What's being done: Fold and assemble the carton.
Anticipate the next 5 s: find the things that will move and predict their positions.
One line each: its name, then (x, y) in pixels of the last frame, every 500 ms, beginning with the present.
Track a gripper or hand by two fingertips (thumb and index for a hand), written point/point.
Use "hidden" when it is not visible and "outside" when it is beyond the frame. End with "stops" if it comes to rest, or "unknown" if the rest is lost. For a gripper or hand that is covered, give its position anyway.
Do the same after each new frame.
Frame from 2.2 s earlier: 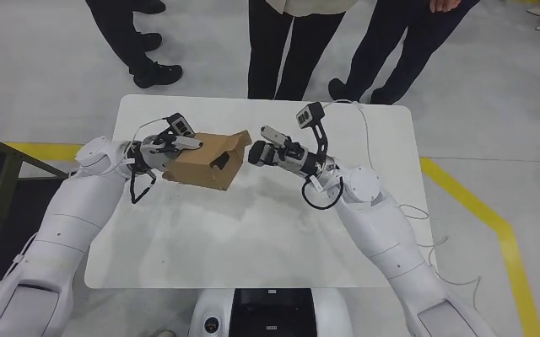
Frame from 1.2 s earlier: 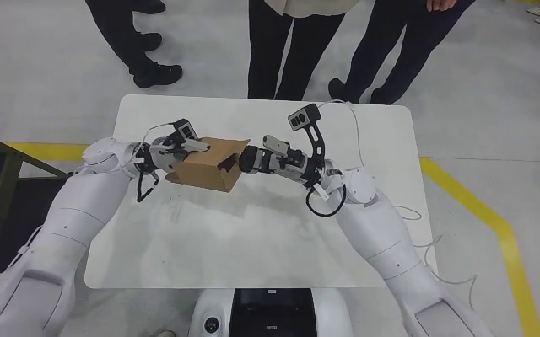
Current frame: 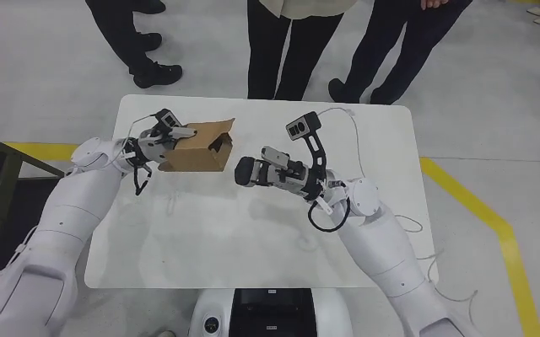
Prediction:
brown cardboard carton: (197, 147) (199, 148) (201, 149) (203, 150) (200, 155) (199, 159) stops
human hand on the left: outside outside outside outside outside (293, 13)/(296, 25) (260, 15)/(275, 34) (235, 9)/(243, 26) (232, 6)/(233, 17) outside outside
robot's left gripper: (198, 133)/(198, 133) (203, 131)/(203, 131) (203, 136)/(203, 136) (206, 136)/(206, 136) (202, 145)/(201, 144) stops
robot's right gripper: (267, 152)/(235, 168) (240, 165)/(213, 180) (254, 145)/(229, 162) (242, 160)/(220, 176) (246, 146)/(228, 163) (248, 136)/(229, 153) (248, 132)/(227, 153) (250, 128)/(227, 153) (244, 132)/(219, 161) (246, 131)/(220, 160) (268, 123)/(236, 150)

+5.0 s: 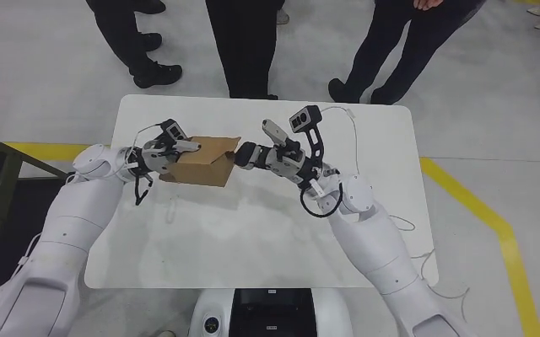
brown cardboard carton: (200, 161) (200, 166) (199, 171) (200, 176) (203, 183) stops
robot's left gripper: (202, 148)/(202, 147) (205, 152)/(205, 151) (203, 153)/(203, 152) (209, 164)/(209, 164) (215, 172)/(215, 172) (213, 167)/(213, 166) stops
robot's right gripper: (268, 123)/(236, 150) (253, 148)/(249, 140) (248, 159)/(255, 139) (255, 159)/(267, 129) (250, 167)/(267, 133) (242, 180)/(260, 144) (236, 185)/(253, 146) (234, 189)/(252, 146) (230, 187)/(251, 143) (224, 190)/(245, 144) (224, 185)/(246, 140)

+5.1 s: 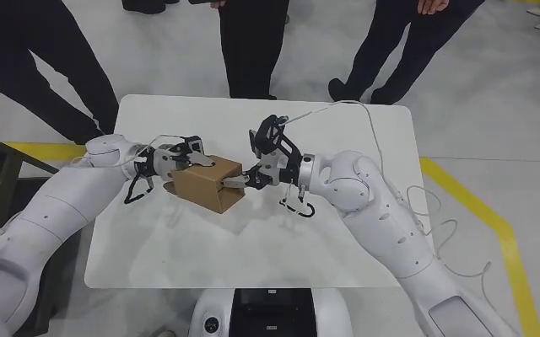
brown cardboard carton: (207, 183) (204, 177) (203, 170) (213, 171) (218, 171) (223, 172) (228, 175) (232, 177) (237, 180) stops
robot's left gripper: (216, 166)/(216, 165) (208, 159)/(208, 158) (219, 161)/(219, 160) (229, 164)/(229, 164) (228, 164)/(228, 164) (235, 166)/(235, 166) (242, 173)/(242, 173) (241, 177)/(260, 176) (246, 171)/(274, 160) (236, 142)/(237, 120) (199, 127)/(197, 102)
robot's right gripper: (224, 184)/(246, 140) (238, 181)/(261, 139) (244, 187)/(263, 143) (244, 199)/(259, 152) (244, 200)/(258, 152) (245, 204)/(260, 157) (261, 209)/(277, 164) (268, 206)/(284, 164) (270, 204)/(286, 163) (268, 202)/(283, 159) (258, 195)/(274, 145)

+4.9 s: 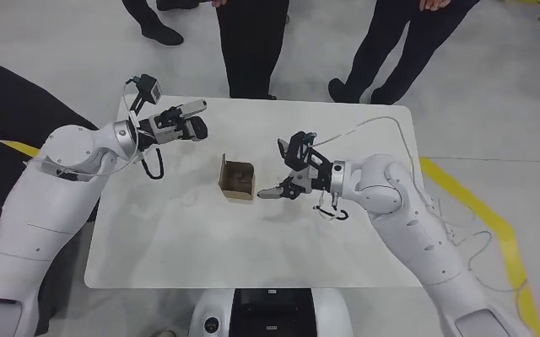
brown cardboard carton: (237, 180) (237, 180) (237, 180) (237, 180) (237, 180) (237, 180) (237, 181) (236, 181) (236, 181) (235, 176) (232, 168)
robot's left gripper: (206, 127)/(204, 103) (191, 128)/(189, 105) (191, 128)/(189, 105) (191, 128)/(189, 105) (191, 128)/(189, 105) (175, 125)/(169, 97) stops
robot's right gripper: (259, 198)/(275, 148) (258, 194)/(274, 144) (239, 195)/(246, 143) (235, 191)/(240, 138) (230, 193)/(227, 141) (223, 193)/(218, 142) (223, 198)/(213, 148) (225, 198)/(216, 155) (236, 190)/(231, 142) (238, 175)/(239, 153) (239, 157)/(239, 157)

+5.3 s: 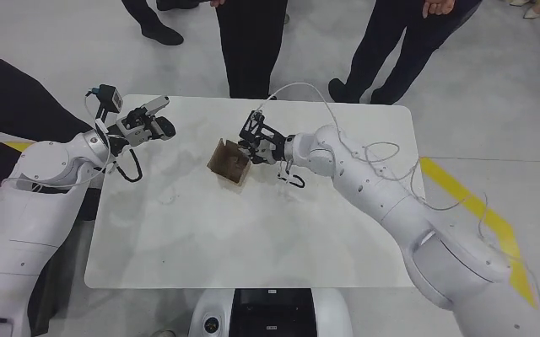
brown cardboard carton: (230, 163) (256, 173) (267, 184) (271, 184) (271, 184) (253, 187) (253, 187) (254, 186) (250, 185) (246, 162) (243, 144)
human hand on the right: (424, 6)/(424, 17) (423, 3)/(424, 11) (417, 2)/(418, 9) (413, 2)/(415, 8) (415, 2)/(418, 9) (421, 5)/(424, 15) (420, 6)/(423, 16) (415, 3)/(417, 11) (411, 1)/(413, 3) (411, 2)/(413, 8) (411, 2)/(414, 8)
robot's right gripper: (240, 150)/(240, 150) (272, 163)/(273, 162) (271, 178)/(285, 169) (264, 201)/(293, 173) (261, 219)/(284, 189) (244, 225)/(265, 195) (257, 199)/(280, 162) (250, 188)/(265, 154) (254, 165)/(254, 165) (256, 138)/(256, 138) (261, 133)/(261, 133)

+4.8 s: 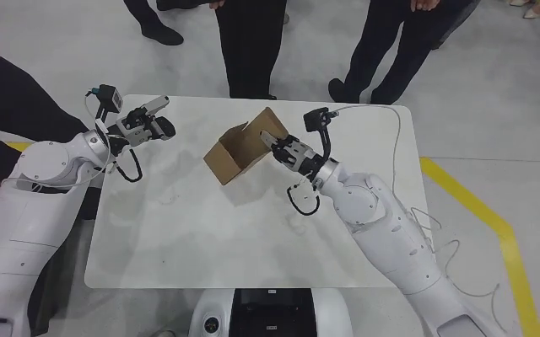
brown cardboard carton: (243, 148) (244, 137) (256, 130) (258, 130) (256, 131) (254, 134) (251, 136) (247, 138) (244, 140) stops
human hand on the right: (411, 3)/(413, 10) (412, 1)/(415, 6) (419, 1)/(421, 5) (417, 1)/(419, 5) (415, 1)/(418, 5) (414, 1)/(417, 6) (415, 1)/(417, 7) (419, 2)/(421, 10) (422, 2)/(424, 10) stops
robot's left gripper: (172, 126)/(166, 97) (171, 116)/(165, 96) (176, 119)/(179, 136) (176, 119)/(179, 135) (187, 128)/(198, 161) (200, 128)/(211, 168) (202, 129)/(213, 170) (213, 131)/(224, 175) (217, 133)/(228, 175) (221, 138)/(230, 176) (224, 141)/(231, 169)
robot's right gripper: (261, 133)/(262, 132) (263, 126)/(263, 126) (281, 124)/(281, 125) (280, 125)/(280, 126) (276, 132)/(276, 133) (272, 137)/(272, 138) (273, 138)/(273, 138) (267, 140)/(267, 140) (262, 143)/(262, 143) stops

